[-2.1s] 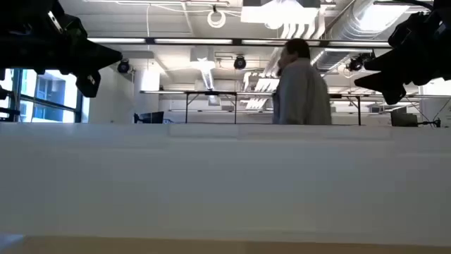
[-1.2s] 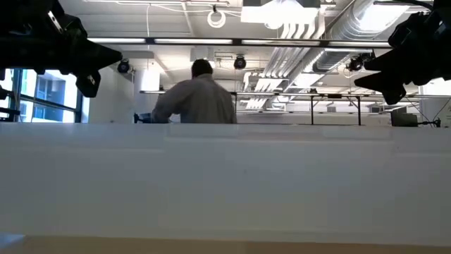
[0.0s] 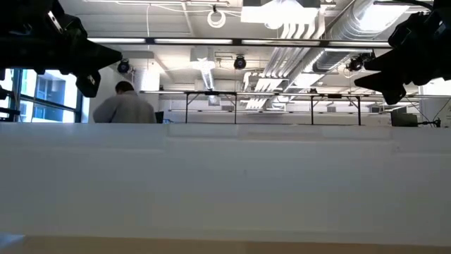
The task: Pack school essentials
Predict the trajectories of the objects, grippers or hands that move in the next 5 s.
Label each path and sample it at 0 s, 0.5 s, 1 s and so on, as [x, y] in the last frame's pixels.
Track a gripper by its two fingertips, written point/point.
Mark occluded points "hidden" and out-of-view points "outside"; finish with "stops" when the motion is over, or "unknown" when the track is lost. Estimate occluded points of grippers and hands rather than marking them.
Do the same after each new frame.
robot's left gripper: [122, 57]/[122, 57] [122, 55]/[122, 55] [123, 57]/[123, 57] [124, 57]/[124, 57] [125, 63]/[125, 63] [125, 65]/[125, 65] [125, 66]/[125, 66] [125, 72]/[125, 72] stops
robot's right gripper: [364, 70]/[354, 84] [360, 57]/[354, 79] [351, 55]/[350, 78] outside/[355, 26] outside/[397, 8] outside outside outside outside outside outside

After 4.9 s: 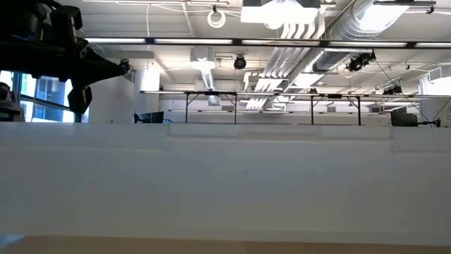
robot's left gripper: [125, 72]/[125, 72] [125, 72]/[125, 72] [124, 71]/[124, 71] [124, 74]/[124, 74] [124, 74]/[124, 74] [124, 75]/[124, 74] [124, 78]/[123, 69] [120, 31]/[117, 21] [108, 50]/[108, 42] [77, 98]/[79, 93] [57, 126]/[59, 125]
robot's right gripper: outside outside outside outside [232, 5]/[233, 19] [235, 52]/[236, 74] [227, 4]/[235, 52] outside outside [309, 12]/[317, 22] [307, 22]/[315, 31]

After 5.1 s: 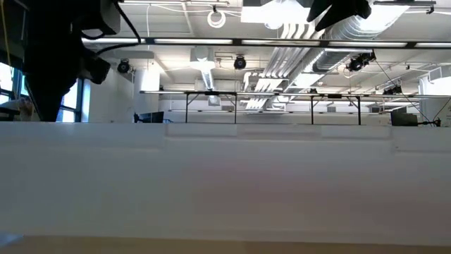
robot's left gripper: [53, 131]/[55, 130] [35, 154]/[35, 156] [6, 157]/[4, 162] [16, 164]/[15, 169] [7, 174]/[6, 177] [11, 174]/[11, 174] [78, 128]/[78, 127] [189, 2]/outside [196, 25]/[195, 17] [134, 137]/[132, 129] [125, 148]/[123, 139]
robot's right gripper: [307, 23]/[315, 31] [307, 23]/[315, 31] [309, 24]/[316, 33] [309, 24]/[316, 33] [309, 24]/[316, 32] [309, 24]/[316, 32] [309, 24]/[316, 33] [308, 24]/[317, 33] [306, 28]/[316, 37] [306, 35]/[317, 43] [307, 36]/[317, 44]

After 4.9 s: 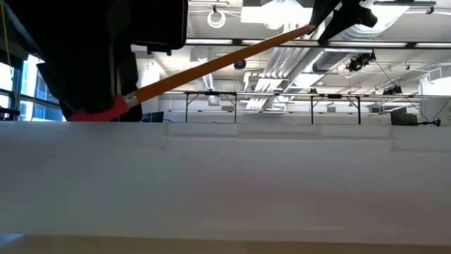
robot's left gripper: [128, 147]/[126, 139] [124, 153]/[114, 131] [157, 104]/[151, 78] [159, 66]/[158, 52] [61, 74]/[58, 66] [31, 99]/[30, 94] [97, 109]/[101, 106] [117, 113]/[123, 111] [132, 110]/[138, 108] stops
robot's right gripper: [307, 36]/[317, 44] [307, 36]/[317, 44] [307, 35]/[318, 44] [309, 35]/[320, 44] [319, 40]/[330, 49] [321, 42]/[331, 50] [352, 84]/[361, 88] [362, 116]/[372, 119] [358, 139]/[368, 141] [357, 150]/[366, 152] [353, 155]/[362, 157]

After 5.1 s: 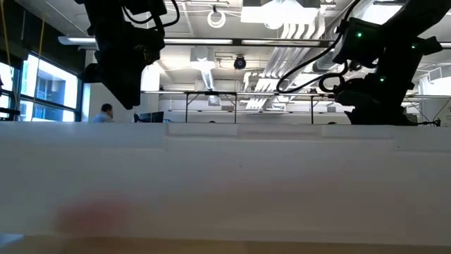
green-handled scissors: hidden hidden hidden hidden hidden [347, 80] [301, 40] [271, 40] [258, 75] [254, 93] hidden
robot's left gripper: [133, 110]/[139, 108] [133, 110]/[139, 108] [134, 110]/[139, 108] [134, 110]/[139, 108] [133, 110]/[138, 108] [130, 111]/[135, 108] [136, 113]/[139, 110] [137, 114]/[139, 112] [137, 114]/[139, 112] [137, 114]/[139, 112] [129, 113]/[130, 111]
robot's right gripper: [352, 155]/[361, 157] [353, 157]/[363, 159] [363, 174]/[373, 174] [371, 175]/[374, 175] [366, 153]/[369, 154] [300, 63]/[301, 69] [263, 18]/[264, 25] [213, 18]/[217, 27] [193, 71]/[198, 79] [189, 68]/[197, 83] [184, 43]/[199, 71]

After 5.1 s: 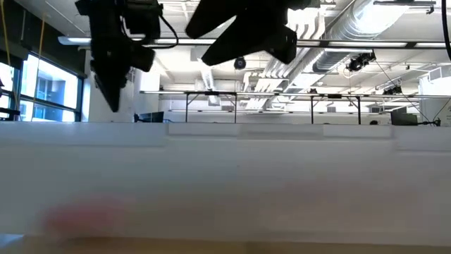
green pencil with orange eraser: hidden hidden hidden hidden hidden hidden hidden hidden hidden [111, 55] [162, 5]
robot's left gripper: [117, 112]/[118, 110] [71, 96]/[69, 91] outside outside outside outside outside outside outside [84, 86]/[82, 82] [156, 34]/[155, 30]
robot's right gripper: [191, 39]/[204, 63] [221, 34]/[232, 46] [226, 51]/[236, 58] [229, 58]/[238, 64] [235, 50]/[242, 56] [236, 48]/[244, 55] [238, 49]/[245, 56] [238, 49]/[245, 56] [240, 45]/[247, 52] [255, 15]/[263, 21] [259, 14]/[267, 20]

